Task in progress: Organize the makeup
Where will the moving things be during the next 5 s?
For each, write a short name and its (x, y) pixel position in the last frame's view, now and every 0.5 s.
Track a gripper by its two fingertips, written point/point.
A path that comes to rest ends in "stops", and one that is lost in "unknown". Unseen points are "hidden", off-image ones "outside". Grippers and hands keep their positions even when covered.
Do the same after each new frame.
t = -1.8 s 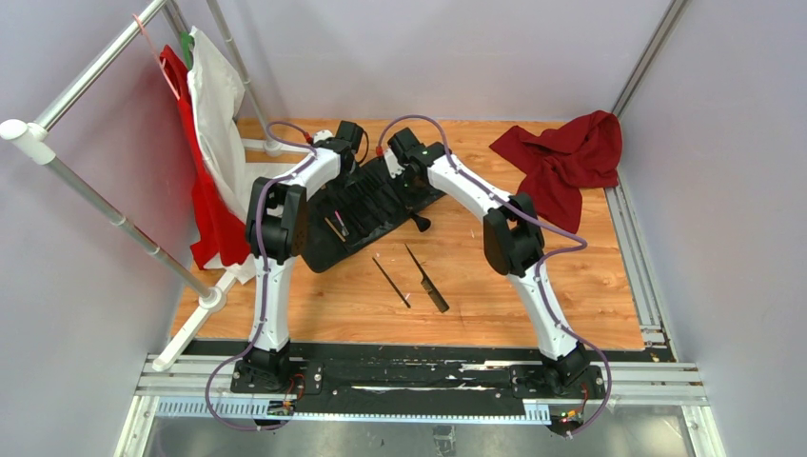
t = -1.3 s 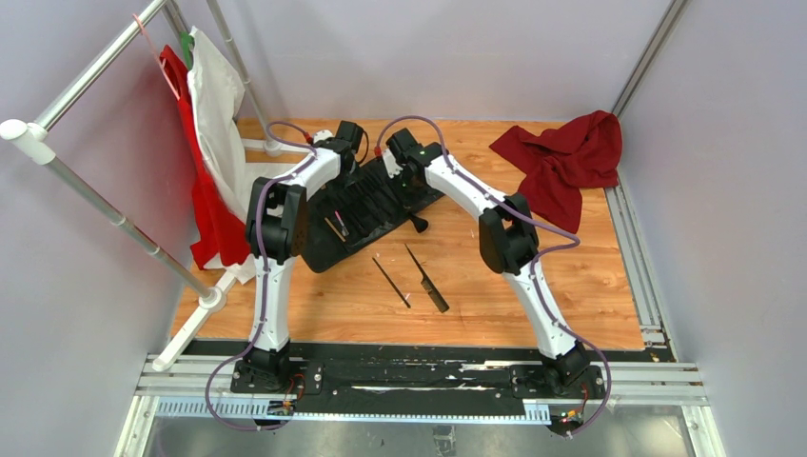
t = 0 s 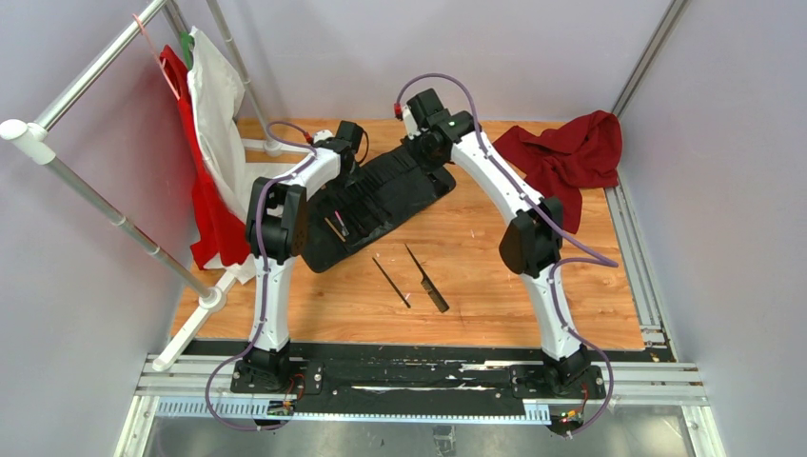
black brush roll case: (373, 206) (373, 206) (373, 206) (373, 206) (373, 206) (373, 206) (373, 206) (378, 205) (386, 205) stops
large black powder brush: (427, 172) (427, 192) (418, 206) (396, 230) (383, 250) (378, 259) (385, 252) (389, 252) (382, 253) (374, 254) (363, 251)
robot's left gripper: (323, 196)/(350, 182) (323, 196)/(350, 182) (323, 196)/(350, 182) (323, 196)/(350, 182) (324, 196)/(350, 183) (324, 197)/(351, 183) (325, 196)/(351, 182) (333, 195)/(360, 181) (343, 192)/(370, 177) (346, 190)/(372, 175) (317, 180)/(346, 165)
robot's right gripper: (425, 170)/(427, 168) (424, 190)/(426, 189) (412, 205)/(414, 203) (399, 226)/(401, 225) (373, 257)/(375, 256) (365, 253)/(367, 251) (378, 249)/(379, 248) (383, 249)/(385, 248) (374, 250)/(376, 249) (366, 255)/(368, 254) (353, 246)/(355, 245)

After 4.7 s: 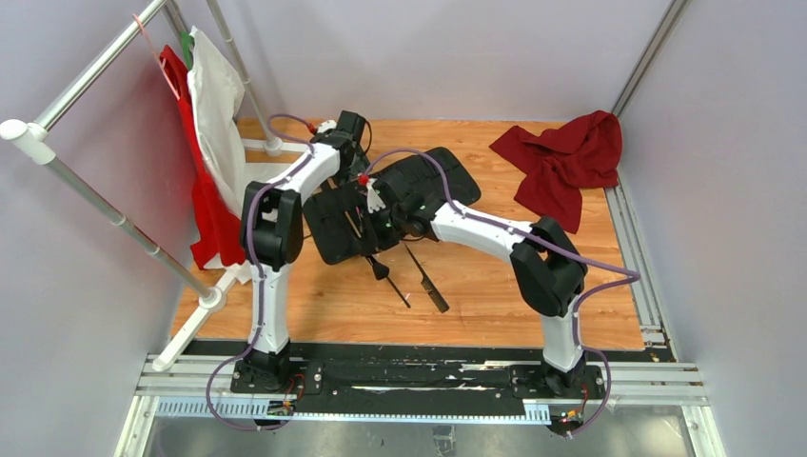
large black powder brush: (369, 254) (357, 249) (351, 247) (347, 249) stops
robot's left gripper: (333, 187)/(360, 172) (308, 191)/(337, 176) (302, 194)/(329, 178) (303, 200)/(329, 183) (305, 199)/(330, 181) (305, 200)/(330, 182) (305, 204)/(330, 186) stops
robot's right gripper: (361, 252)/(363, 251) (350, 247)/(352, 246) (342, 247)/(344, 246) (339, 250)/(341, 250) stops

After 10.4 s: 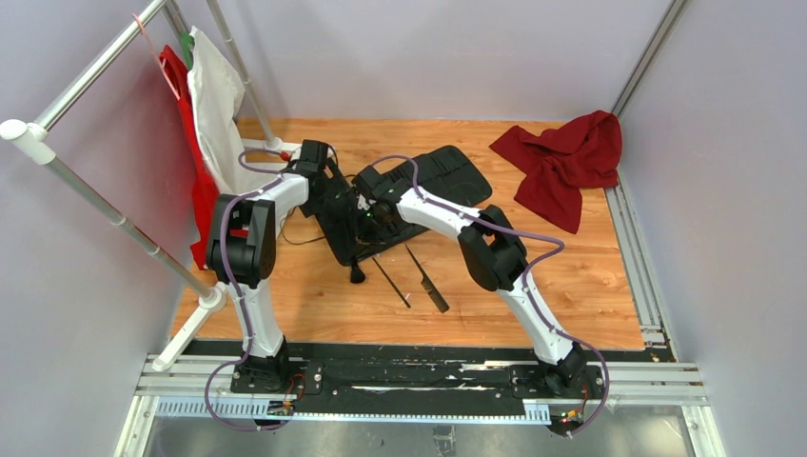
black brush roll case: (402, 203) (405, 203) (405, 203) (407, 203) (408, 203) (409, 202) (409, 201) (409, 201) (406, 198) (400, 189) (395, 184)
large black powder brush: (352, 255) (353, 255) (353, 255) (353, 252) (355, 247) (357, 240) (355, 237) (353, 236) (352, 233) (354, 228) (355, 226)
robot's right gripper: (349, 256)/(352, 256) (351, 255)/(353, 256) (350, 256)/(353, 256) (351, 251)/(353, 252) (352, 248)/(354, 248) (355, 240)/(357, 241) (354, 239)/(356, 239) (352, 236)/(353, 236) (348, 232)/(350, 232) (351, 218)/(352, 218) (352, 213)/(359, 214)

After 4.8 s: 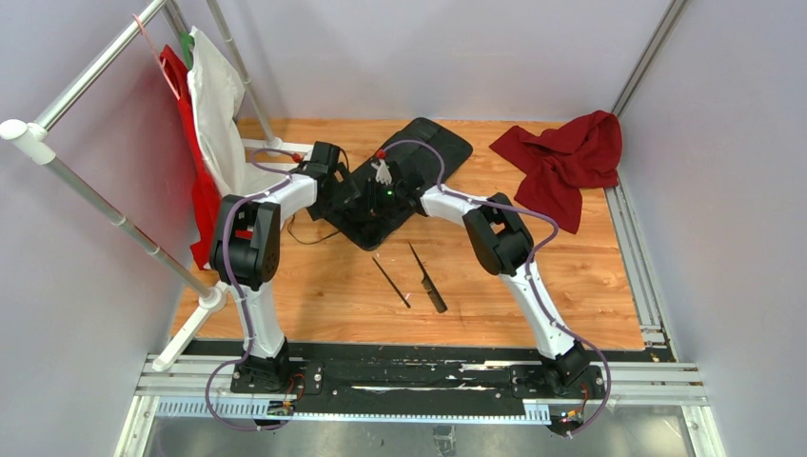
robot's left gripper: (329, 215)/(356, 199) (329, 218)/(357, 203) (325, 223)/(353, 208) (311, 225)/(339, 209) (310, 217)/(337, 199) (321, 195)/(346, 175) (337, 168)/(363, 151) (345, 178)/(372, 163) (354, 184)/(380, 169) (354, 189)/(381, 175) (354, 189)/(383, 181)
robot's right gripper: (351, 216)/(354, 217) (358, 207)/(367, 208) (384, 201)/(395, 200) (406, 221)/(417, 217) (390, 260)/(399, 253) (401, 285)/(412, 275) (402, 278)/(413, 267) (411, 273)/(423, 263) (417, 273)/(429, 264) (422, 272)/(434, 263) (423, 269)/(435, 260)

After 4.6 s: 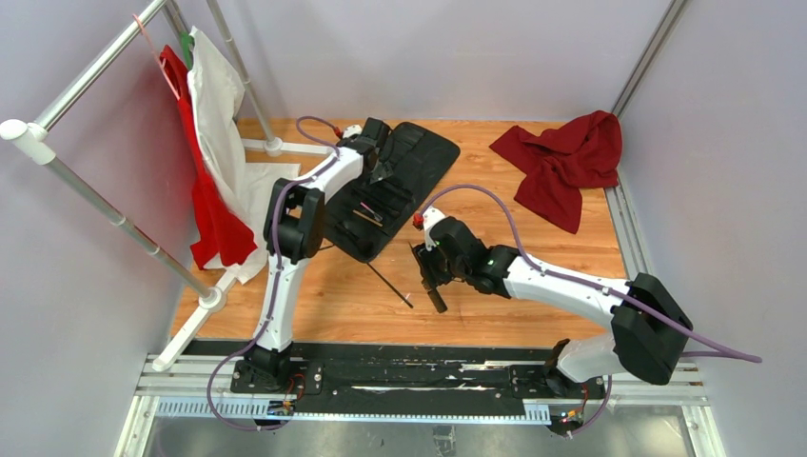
black brush roll case: (385, 191) (385, 192) (385, 199) (384, 208) (383, 215) stops
large black powder brush: (347, 234) (347, 234) (345, 241) (343, 249) (340, 256) stops
robot's left gripper: (354, 189)/(381, 177) (354, 190)/(383, 182) (355, 195)/(385, 192) (353, 204)/(384, 201) (351, 209)/(382, 206) (342, 201)/(373, 197) (326, 196)/(358, 188) (319, 197)/(352, 187) (317, 200)/(350, 190) stops
robot's right gripper: (422, 271)/(435, 263) (423, 268)/(435, 260) (423, 267)/(435, 259) (421, 272)/(432, 263) (409, 288)/(419, 278) (399, 298)/(407, 287) (387, 303)/(393, 292) (384, 306)/(388, 298) (384, 302)/(386, 299) (382, 302)/(382, 302) (402, 306)/(402, 306)

